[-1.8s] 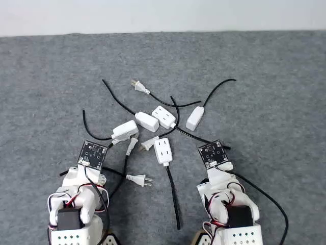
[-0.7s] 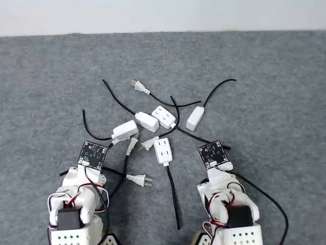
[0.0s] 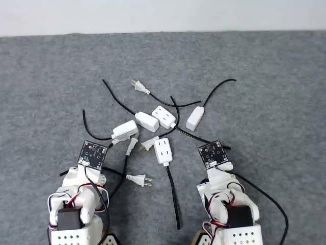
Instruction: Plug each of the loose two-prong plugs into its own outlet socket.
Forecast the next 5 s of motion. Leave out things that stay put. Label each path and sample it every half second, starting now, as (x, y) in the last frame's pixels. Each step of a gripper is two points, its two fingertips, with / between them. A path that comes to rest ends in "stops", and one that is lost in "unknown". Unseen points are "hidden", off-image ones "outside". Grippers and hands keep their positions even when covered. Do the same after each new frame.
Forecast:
left gripper: (94, 166)/(99, 167) (87, 163)/(92, 164) (67, 160)/(79, 152) (53, 158)/(68, 147) (43, 148)/(59, 139) (37, 146)/(53, 137) (33, 148)/(48, 137) stops
right gripper: (208, 169)/(213, 167) (209, 169)/(214, 167) (210, 168)/(217, 164) (164, 165)/(174, 156) (137, 173)/(146, 161) (132, 180)/(140, 167) (132, 186)/(138, 172) (133, 185)/(137, 174) (138, 182)/(141, 174) (197, 172)/(203, 167) (236, 170)/(244, 168)

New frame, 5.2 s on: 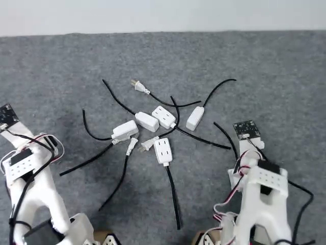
left gripper: (33, 148)/(48, 137) (35, 147)/(49, 136) (41, 144)/(57, 134) (43, 144)/(59, 135) stops
right gripper: (238, 172)/(246, 171) (243, 161)/(257, 162) (233, 173)/(246, 171) (238, 176)/(249, 176) (243, 180)/(252, 179) (242, 179)/(251, 178) (241, 178)/(250, 177) (239, 176)/(250, 175) stops

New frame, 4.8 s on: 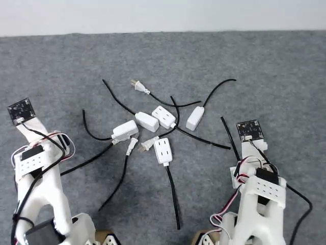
left gripper: (44, 144)/(60, 135) (44, 144)/(60, 135) (59, 141)/(78, 136) (97, 135)/(115, 137) (114, 136)/(130, 143) (125, 140)/(138, 151) (122, 132)/(133, 144) (121, 129)/(130, 140) stops
right gripper: (241, 176)/(250, 174) (241, 175)/(249, 173) (244, 169)/(252, 168) (218, 146)/(226, 144) (192, 142)/(200, 138) (167, 144)/(175, 139) (161, 146)/(168, 141) (160, 149)/(168, 144) (160, 150)/(168, 145) stops

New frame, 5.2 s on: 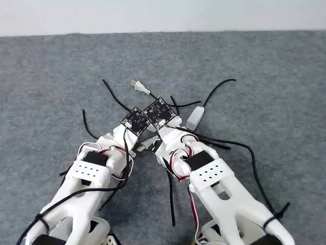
white outlet socket: (162, 152) (162, 152) (162, 153) (161, 153) (161, 155) (161, 154) (161, 153) (204, 146) (238, 141) hidden hidden
left gripper: (121, 129)/(130, 139) (121, 129)/(130, 139) (121, 129)/(130, 139) (121, 129)/(130, 139) (118, 129)/(129, 140) (105, 130)/(119, 138) (74, 128)/(90, 127) (79, 126)/(95, 122) (92, 126)/(113, 123) (96, 128)/(119, 129) (106, 131)/(121, 138)
right gripper: (159, 152)/(166, 147) (159, 153)/(166, 148) (157, 152)/(164, 147) (156, 153)/(163, 147) (157, 154)/(164, 148) (157, 154)/(164, 149) (155, 153)/(163, 149) (198, 145)/(206, 142) (263, 146)/(270, 147) (299, 155)/(304, 161) (296, 157)/(300, 163)

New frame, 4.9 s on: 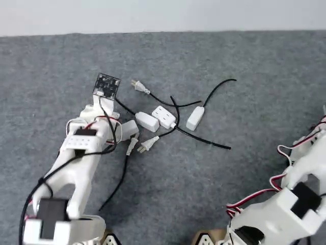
white outlet socket: hidden (298, 173) (288, 169) (288, 169) (288, 169) hidden hidden hidden hidden hidden hidden
white outlet socket: (125, 130) (132, 138) hidden hidden (140, 148) (147, 156) hidden hidden hidden (146, 154) (145, 152)
white two-prong plug: (132, 144) (135, 149) (135, 149) (139, 151) (144, 156) (150, 164) (150, 161) (150, 159) (151, 156) (152, 155) (152, 154)
white two-prong plug: (149, 144) (149, 144) (149, 144) (153, 147) (158, 150) (166, 156) stops
left gripper: (101, 130)/(117, 134) (121, 135)/(132, 149) (118, 138)/(133, 153) (120, 136)/(133, 148) (124, 137)/(136, 147) (131, 141)/(145, 152) (137, 144)/(149, 158) (140, 145)/(152, 159) (141, 144)/(152, 156) (141, 145)/(151, 158) (141, 141)/(154, 154)
right gripper: (301, 156)/(306, 162) (282, 160)/(286, 166) (270, 157)/(273, 165) (270, 157)/(272, 165) (269, 157)/(271, 165) (267, 157)/(269, 165) stops

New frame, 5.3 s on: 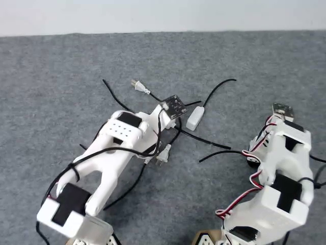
white outlet socket: (144, 151) (144, 149) (145, 150) (147, 153) (147, 149) (145, 148) (136, 149) (129, 150) hidden hidden hidden
left gripper: (142, 139)/(155, 152) (140, 141)/(151, 153) (141, 143)/(151, 154) (141, 145)/(151, 158) (139, 144)/(149, 157) (138, 144)/(147, 156) (130, 144)/(140, 156) (119, 146)/(130, 157) (98, 153)/(110, 160) (78, 158)/(92, 161) (70, 157)/(86, 159)
right gripper: (265, 156)/(267, 164) (265, 156)/(267, 164) (265, 156)/(267, 164) (265, 156)/(267, 164) (265, 156)/(267, 164) (264, 156)/(267, 164) (264, 156)/(267, 164) (255, 156)/(257, 162) (205, 159)/(207, 154) (168, 165)/(168, 152) (166, 174)/(160, 161)

